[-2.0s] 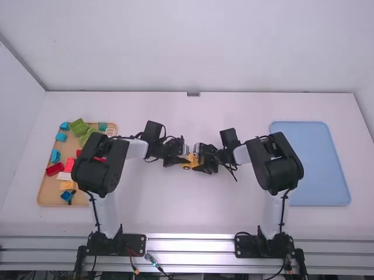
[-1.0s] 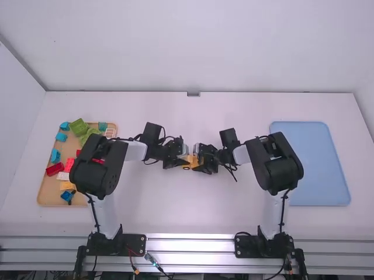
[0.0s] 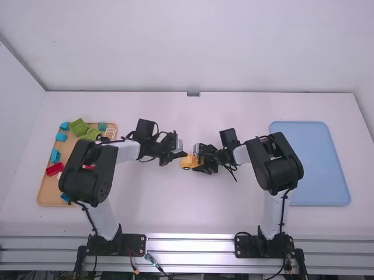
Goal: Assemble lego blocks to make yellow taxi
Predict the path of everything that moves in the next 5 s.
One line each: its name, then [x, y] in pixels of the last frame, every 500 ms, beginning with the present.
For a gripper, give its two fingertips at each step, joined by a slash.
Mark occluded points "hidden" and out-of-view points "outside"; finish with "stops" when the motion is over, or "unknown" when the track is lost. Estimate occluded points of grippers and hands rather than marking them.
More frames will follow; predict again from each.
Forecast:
robot's left gripper: [187, 155]/[187, 155] [190, 162]/[190, 162] [189, 166]/[189, 166] [187, 158]/[187, 158] [191, 158]/[191, 158] [189, 159]/[189, 159] [188, 159]/[188, 159] [188, 160]/[188, 160] [162, 122]/[170, 144] [137, 119]/[149, 128] [119, 141]/[136, 133]
robot's right gripper: [194, 169]/[195, 156] [194, 169]/[195, 156] [194, 169]/[195, 156] [194, 169]/[195, 156] [194, 169]/[195, 156] [194, 169]/[195, 156] [194, 169]/[195, 156] [194, 169]/[195, 156] [194, 169]/[195, 156] [197, 173]/[200, 154] [208, 161]/[213, 140]

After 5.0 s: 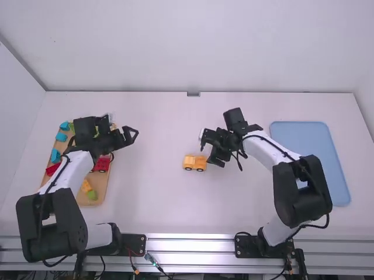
robot's left gripper: [119, 141]/[136, 133] [84, 184]/[89, 160] [64, 194]/[67, 169] [63, 186]/[67, 171] [67, 188]/[70, 176] [69, 189]/[71, 179] [68, 189]/[70, 181] [70, 190]/[72, 183] [69, 190]/[71, 181] [70, 190]/[72, 183] [67, 189]/[71, 180]

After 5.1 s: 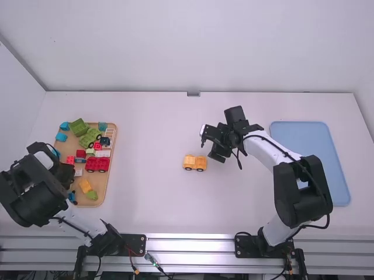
yellow curved block: hidden hidden [112, 121] [164, 119] [185, 120] [188, 118] [188, 119] [188, 119] [193, 119] [209, 129] [223, 156]
robot's left gripper: [68, 188]/[71, 180] [72, 184]/[74, 178] [99, 130]/[103, 127] [173, 117]/[176, 120] [188, 122]/[189, 126] [190, 121]/[190, 125] [190, 122]/[191, 126] [190, 123]/[191, 127] [189, 118]/[192, 132] [180, 124]/[191, 128] [173, 115]/[187, 119]
robot's right gripper: [209, 155]/[215, 134] [204, 148]/[212, 127] [186, 126]/[198, 107] [192, 128]/[191, 108] [191, 125]/[188, 114] [190, 124]/[188, 115] [190, 123]/[188, 116] [187, 123]/[185, 118] [187, 119]/[187, 116] [206, 124]/[211, 123] [220, 155]/[226, 155]

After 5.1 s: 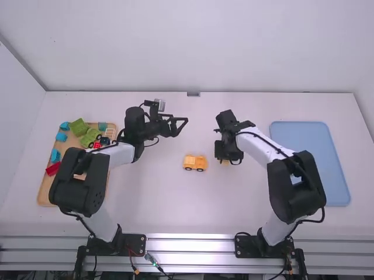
yellow curved block: [225, 161] [224, 162] [222, 162] [220, 163] stops
robot's left gripper: [173, 116]/[187, 119] [173, 118]/[187, 121] [173, 118]/[187, 121] [173, 119]/[187, 122] [172, 120]/[186, 123] [172, 119]/[186, 122] [168, 127]/[184, 130] [185, 141]/[186, 164] [188, 147]/[186, 170] stops
robot's right gripper: [221, 156]/[227, 156] [226, 157]/[230, 162] [224, 159]/[225, 164] [224, 161]/[225, 166] [221, 154]/[223, 175] [223, 142]/[234, 161] [233, 120]/[256, 112] [221, 148]/[223, 128] [219, 169]/[216, 147] [220, 173]/[219, 157] [218, 167]/[217, 157]

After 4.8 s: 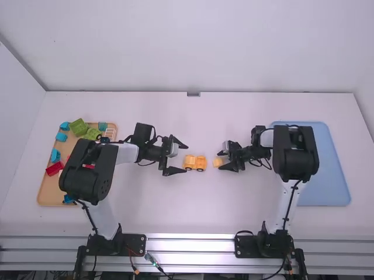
yellow curved block: [218, 163] [217, 162] [216, 162] [211, 157] [208, 156] [204, 159] [202, 159] stops
robot's left gripper: [188, 148]/[186, 171] [191, 148]/[189, 171] [195, 153]/[193, 175] [194, 153]/[193, 172] [195, 156]/[193, 170] stops
robot's right gripper: [219, 168]/[218, 155] [217, 164]/[217, 159] [215, 166]/[214, 161] [212, 159]/[211, 154] [204, 153]/[204, 148] [200, 163]/[200, 157] [201, 162]/[201, 156] [200, 164]/[200, 158] [200, 165]/[200, 159] [200, 168]/[200, 152] [201, 156]/[201, 156]

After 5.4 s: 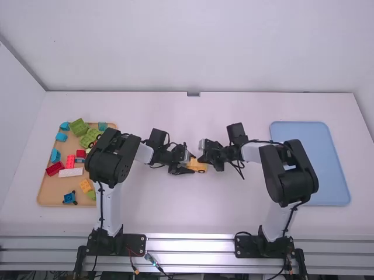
robot's left gripper: [196, 159]/[194, 171] [195, 158]/[194, 171] [196, 159]/[194, 172] [195, 157]/[193, 177] [165, 146]/[168, 162] [97, 159]/[116, 149] [76, 188]/[96, 171] [72, 196]/[93, 179] [79, 195]/[93, 184] [82, 192]/[92, 184] [83, 189]/[88, 186]
robot's right gripper: [198, 160]/[198, 160] [198, 160]/[198, 160] [199, 155]/[199, 155] [208, 142]/[218, 123] [209, 135]/[221, 118] [209, 126]/[222, 107] [210, 120]/[224, 101] stops

